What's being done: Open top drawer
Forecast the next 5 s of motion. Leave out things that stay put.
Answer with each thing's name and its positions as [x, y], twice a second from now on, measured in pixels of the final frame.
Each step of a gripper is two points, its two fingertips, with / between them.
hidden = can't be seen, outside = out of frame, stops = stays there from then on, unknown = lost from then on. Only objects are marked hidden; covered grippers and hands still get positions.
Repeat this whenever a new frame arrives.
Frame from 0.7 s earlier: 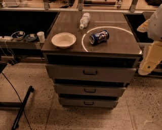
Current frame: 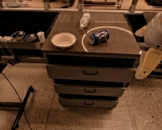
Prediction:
gray drawer with black handle: [91, 71] [91, 71] [91, 71] [91, 71] [91, 71] [91, 71] [91, 71] [91, 71] [91, 71] [91, 74] [91, 76]
robot gripper with yellow fingers: [135, 34]/[138, 77] [128, 42]/[130, 83] [121, 50]/[123, 89] [113, 56]/[115, 93] [103, 59]/[110, 93] [99, 62]/[108, 92] [98, 63]/[105, 89] [98, 65]/[102, 85] [98, 67]/[99, 81] [98, 71]/[99, 80] [98, 74]/[99, 81]

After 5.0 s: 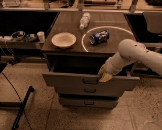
gray drawer with black handle: [91, 76] [91, 77] [91, 78] [91, 78] [91, 79] [91, 79] [91, 79] [91, 79] [91, 82] [91, 84] [91, 87]
robot gripper with yellow fingers: [98, 74]/[99, 81] [101, 75]/[103, 85] [104, 76]/[107, 89] [105, 76]/[108, 88] [102, 74]/[104, 80] [99, 73]/[100, 75] [95, 75]/[97, 76] [93, 78]/[95, 79] [95, 82]/[97, 84] [97, 88]/[99, 90] [100, 93]/[102, 95]

